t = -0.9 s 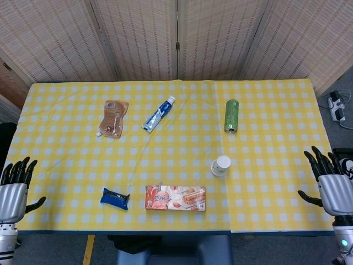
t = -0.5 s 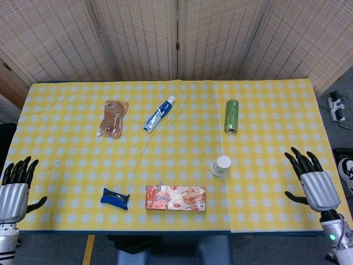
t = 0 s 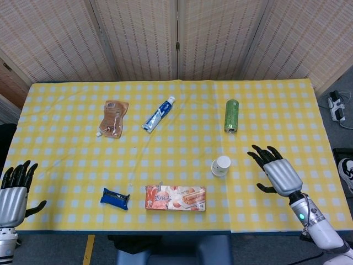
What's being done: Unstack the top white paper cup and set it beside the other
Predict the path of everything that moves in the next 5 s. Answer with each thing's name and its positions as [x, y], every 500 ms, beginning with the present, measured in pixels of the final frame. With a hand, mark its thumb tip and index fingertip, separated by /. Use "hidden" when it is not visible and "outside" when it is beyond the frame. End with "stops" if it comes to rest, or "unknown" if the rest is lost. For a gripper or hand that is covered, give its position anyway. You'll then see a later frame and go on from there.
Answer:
white paper cup: [221, 166] [221, 166] [221, 166] [220, 166] [219, 164] [214, 160] [205, 165] [201, 167] stops
right robot hand: [257, 184]/[248, 152] [238, 172]/[228, 148] [230, 169]/[219, 150] [227, 169]/[218, 153] [227, 167]/[218, 152] [223, 164]/[213, 148] [213, 167]/[203, 153] [208, 168]/[198, 155] [207, 168]/[197, 154] [210, 166]/[199, 148] [215, 163]/[202, 139]

